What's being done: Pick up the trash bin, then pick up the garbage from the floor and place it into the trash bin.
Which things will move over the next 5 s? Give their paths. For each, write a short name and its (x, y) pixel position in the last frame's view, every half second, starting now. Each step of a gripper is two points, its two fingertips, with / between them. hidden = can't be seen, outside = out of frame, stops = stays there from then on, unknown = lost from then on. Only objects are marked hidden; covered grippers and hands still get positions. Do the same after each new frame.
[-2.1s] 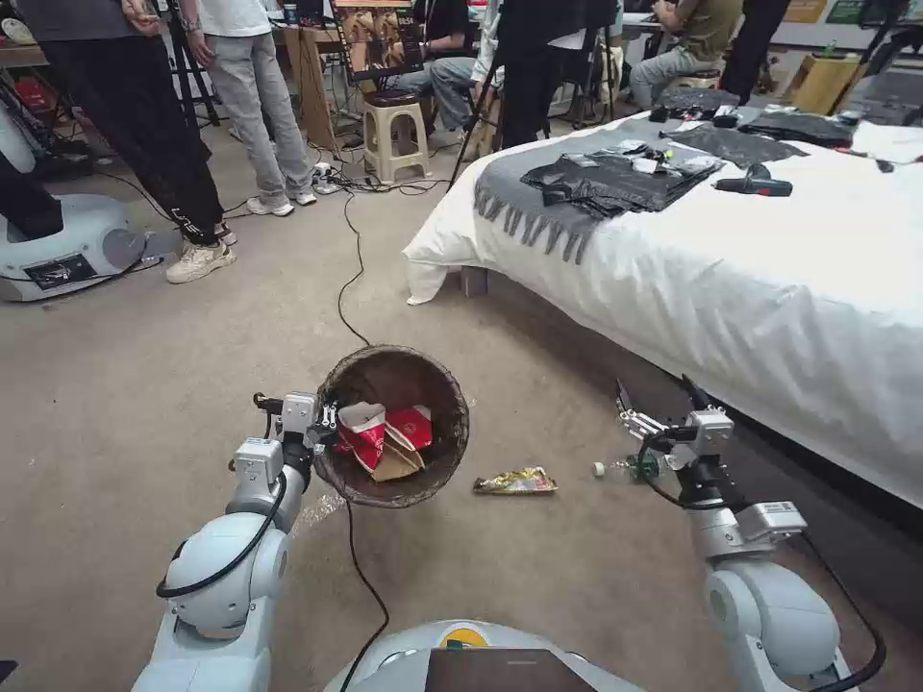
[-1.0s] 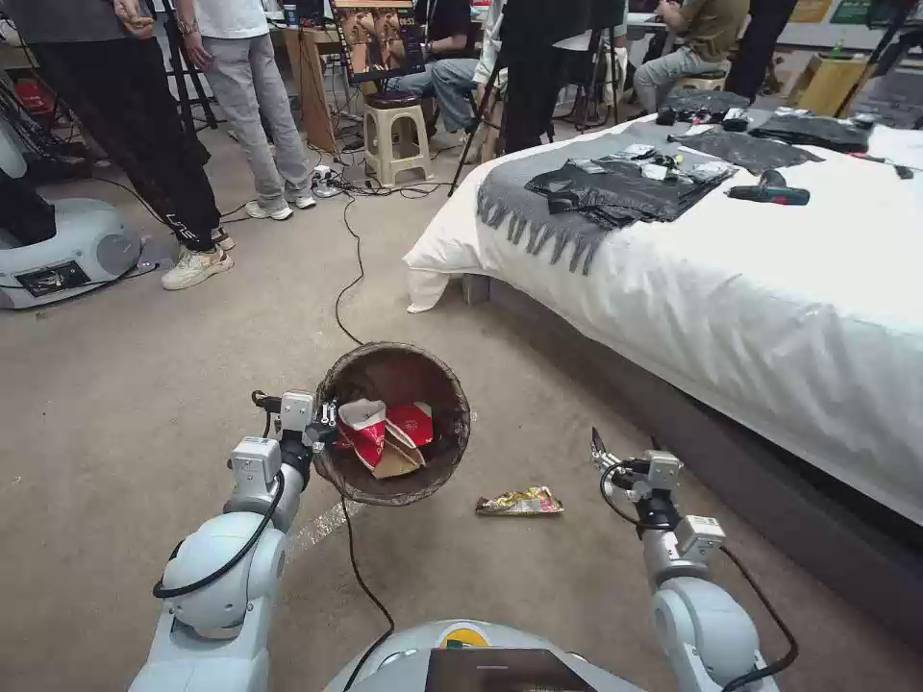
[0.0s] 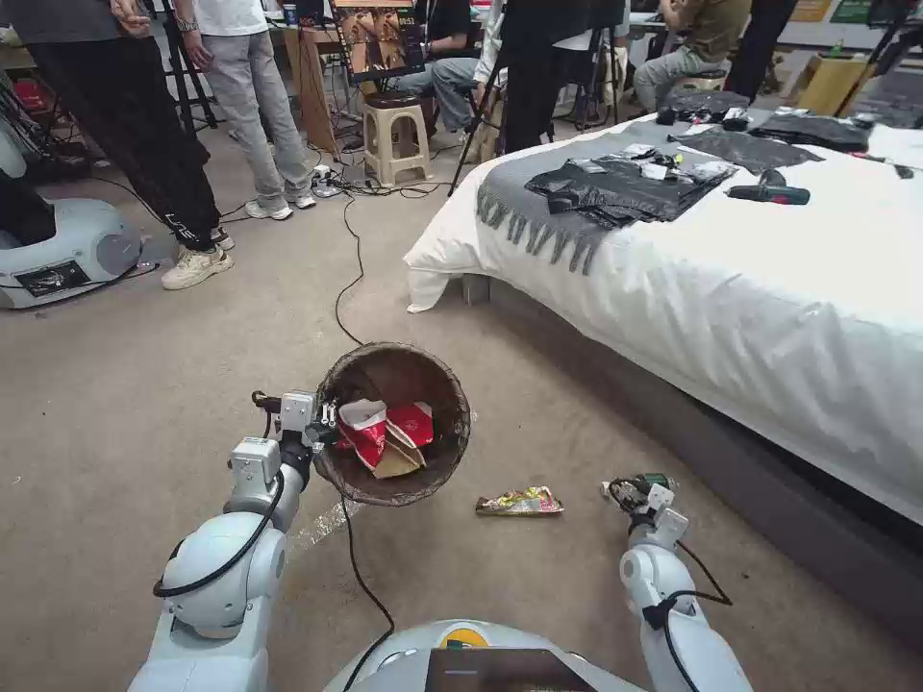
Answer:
plastic bottle with green label: (639, 487) (639, 487) (639, 487) (639, 487) (639, 487) (640, 484) (640, 465) (636, 426) (595, 381) (528, 330) (441, 349)
robot's right gripper: (665, 509)/(619, 481) (658, 486)/(614, 460) (664, 494)/(622, 464) (657, 499)/(617, 467) (658, 510)/(619, 477) (651, 502)/(621, 476) (646, 493)/(632, 482) (641, 455)/(626, 448) (609, 376)/(593, 374) (518, 341)/(502, 347) (430, 357)/(414, 369)

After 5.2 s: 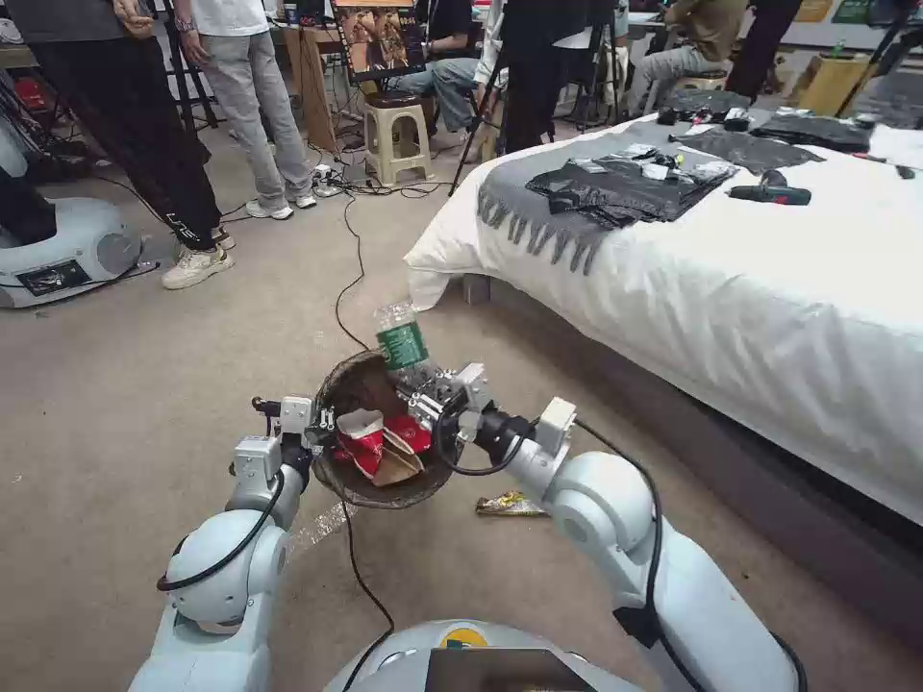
plastic bottle with green label: (407, 356) (398, 388) (376, 430) (387, 438) (385, 446) stops
robot's right gripper: (404, 371)/(388, 384) (400, 398)/(381, 412) (413, 392)/(366, 426) (444, 355)/(393, 388) (532, 325)/(481, 346) (537, 360)/(499, 390) (541, 401)/(510, 431) (547, 429)/(517, 455) (544, 450)/(515, 477) (537, 472)/(510, 501) (538, 474)/(510, 500)

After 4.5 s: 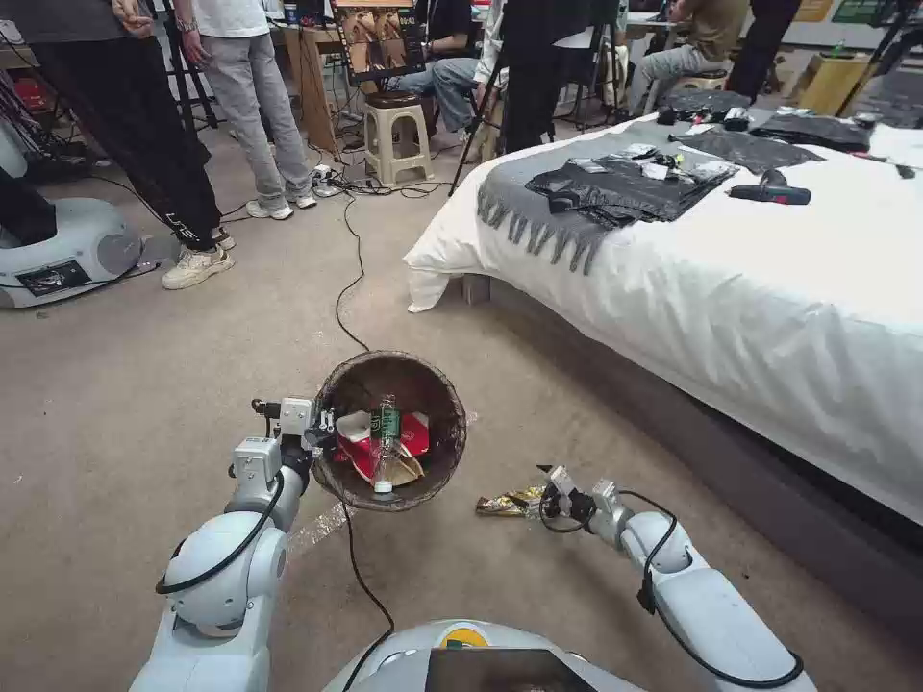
gold foil snack wrapper: (521, 503) (521, 503) (518, 503) (516, 502) (515, 501) (523, 477) (534, 448) (545, 419) (508, 381) (470, 343) (430, 373)
robot's right gripper: (537, 472)/(510, 501) (538, 474)/(510, 500) (530, 487)/(503, 514) (530, 492)/(503, 520) (528, 493)/(504, 517) (521, 497)/(512, 505) (521, 493)/(520, 493) (543, 440)/(543, 440) (531, 388)/(531, 388) (462, 376)/(462, 376) (403, 416)/(403, 417)

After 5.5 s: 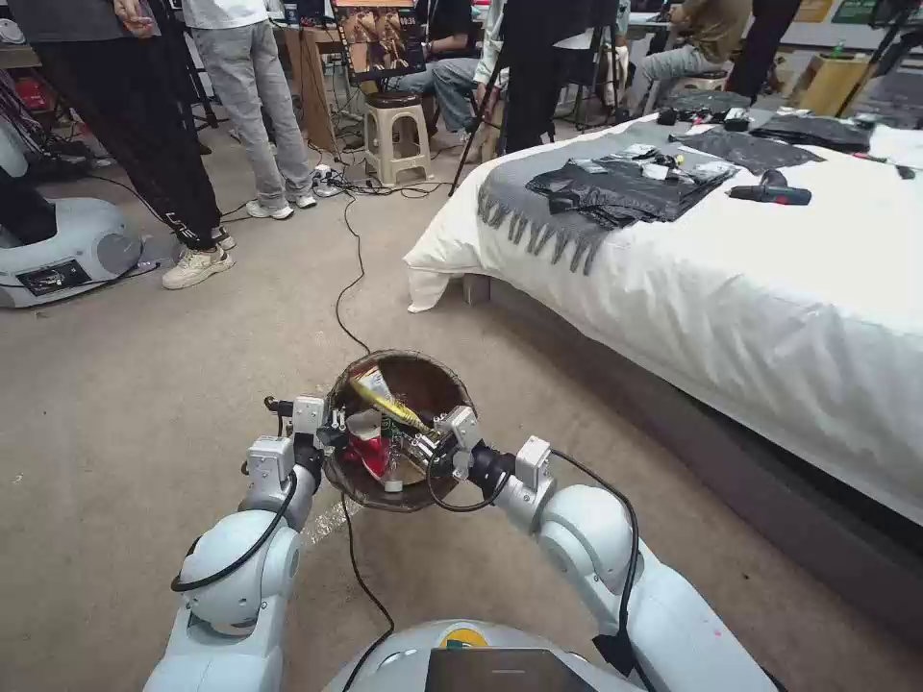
gold foil snack wrapper: (389, 404) (389, 474) (391, 474) (391, 475) (387, 477) (382, 478) stops
robot's right gripper: (408, 414)/(394, 426) (421, 404)/(384, 438) (458, 368)/(410, 409) (547, 318)/(491, 343) (642, 357)/(580, 370) (681, 413)/(611, 419) (688, 426)/(618, 431) (678, 424)/(609, 429) stops

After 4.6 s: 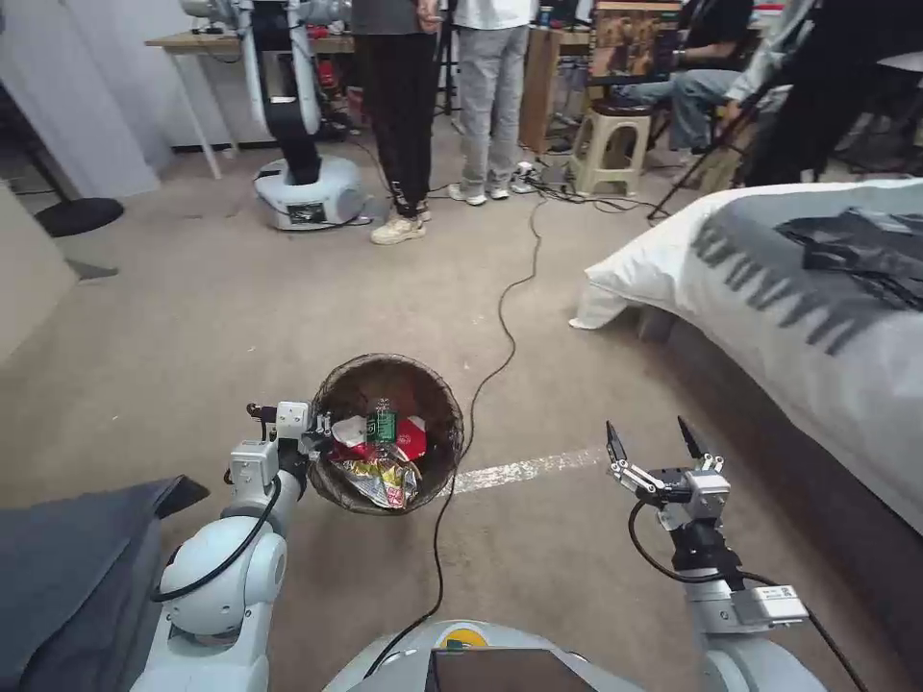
round brown trash bin: (387, 434) (387, 432) (384, 432) (392, 450) (395, 469) (392, 492) (389, 492) (386, 490) (383, 485) stops
plastic bottle with green label: (381, 448) (382, 448) (379, 447) (389, 463) (394, 481) (391, 502) (389, 502) (390, 499) (393, 488) stops
gold foil snack wrapper: (379, 479) (379, 477) (376, 476) (386, 493) (391, 511) (389, 532) (388, 532) (383, 533) (384, 518) (387, 507) (387, 507)
robot's left gripper: (329, 395)/(330, 395) (330, 395)/(332, 395) (326, 395)/(328, 395) (332, 412)/(334, 412) (347, 439)/(348, 439) (342, 465)/(343, 465) (343, 475)/(345, 474) (338, 472)/(354, 470) (323, 467)/(368, 461) (312, 453)/(365, 446) (283, 389)/(344, 388)
robot's right gripper: (677, 422)/(610, 425) (677, 422)/(609, 425) (675, 421)/(608, 424) (675, 424)/(608, 425) (672, 428)/(607, 428) (669, 429)/(605, 429) (668, 429)/(603, 430) (662, 431)/(599, 432) (656, 431)/(593, 432) (656, 431)/(593, 433) (663, 435)/(598, 436)

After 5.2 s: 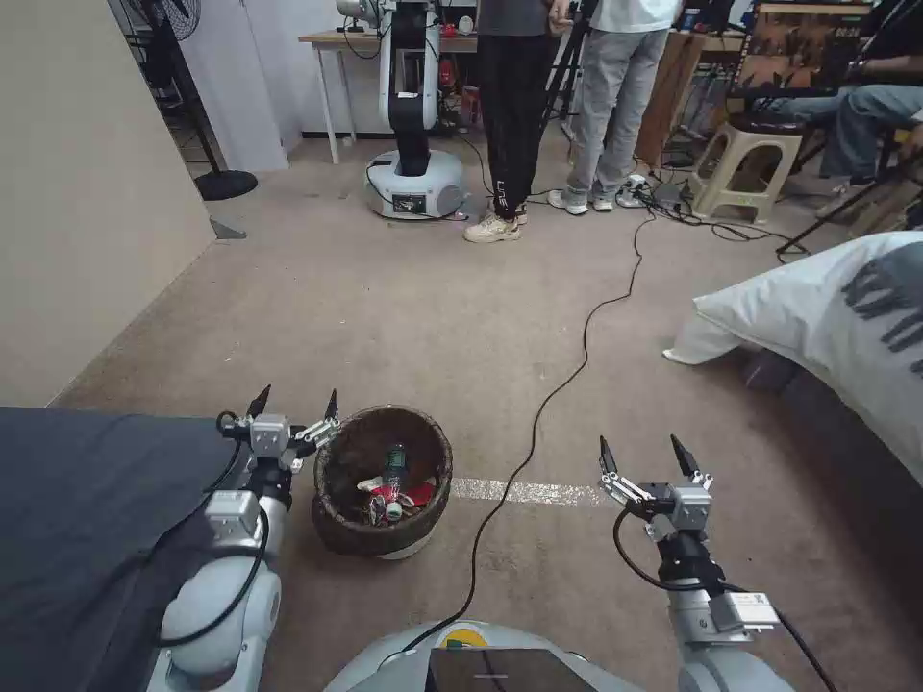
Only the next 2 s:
robot's left gripper: (270, 388)/(336, 390) (264, 431)/(333, 433) (262, 444)/(332, 445) stops
robot's right gripper: (670, 440)/(603, 441) (681, 455)/(612, 452) stops

